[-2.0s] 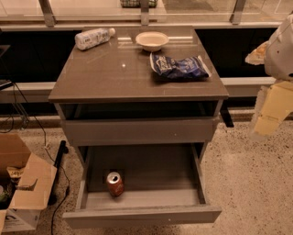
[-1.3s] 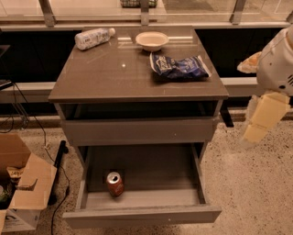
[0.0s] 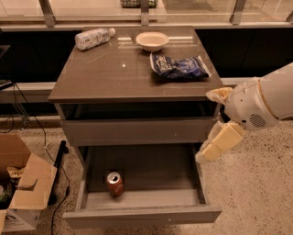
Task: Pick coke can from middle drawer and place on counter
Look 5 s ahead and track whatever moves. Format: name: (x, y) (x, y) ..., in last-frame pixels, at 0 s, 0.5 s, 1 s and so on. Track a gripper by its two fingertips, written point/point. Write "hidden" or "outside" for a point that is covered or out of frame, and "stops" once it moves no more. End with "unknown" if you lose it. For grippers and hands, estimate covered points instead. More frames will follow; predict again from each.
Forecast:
robot gripper with yellow fingers: (198, 160)/(207, 95) (174, 165)/(186, 103) (152, 172)/(168, 117) (136, 180)/(154, 131) (130, 184)/(149, 138) (124, 189)/(143, 146) (122, 192)/(142, 151) (120, 191)/(141, 155) (116, 191)/(136, 159) (111, 191)/(130, 162) (107, 190)/(125, 164)

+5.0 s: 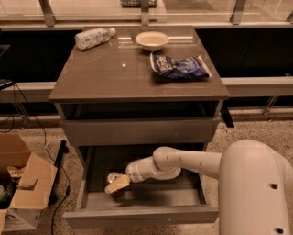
red coke can: (115, 184) (115, 186) (116, 190) (119, 190) (124, 179) (129, 161) (134, 140) (136, 105) (139, 70) (142, 68) (145, 66)
robot gripper with yellow fingers: (107, 190)/(125, 164) (102, 192)/(115, 171) (103, 192)/(108, 180) (106, 189)/(111, 177) (111, 176)/(116, 163) (116, 159)/(121, 144) (119, 138)/(124, 120) (120, 102)/(126, 85) (121, 66)/(128, 49) (126, 61)/(132, 48) (131, 56)/(136, 46)

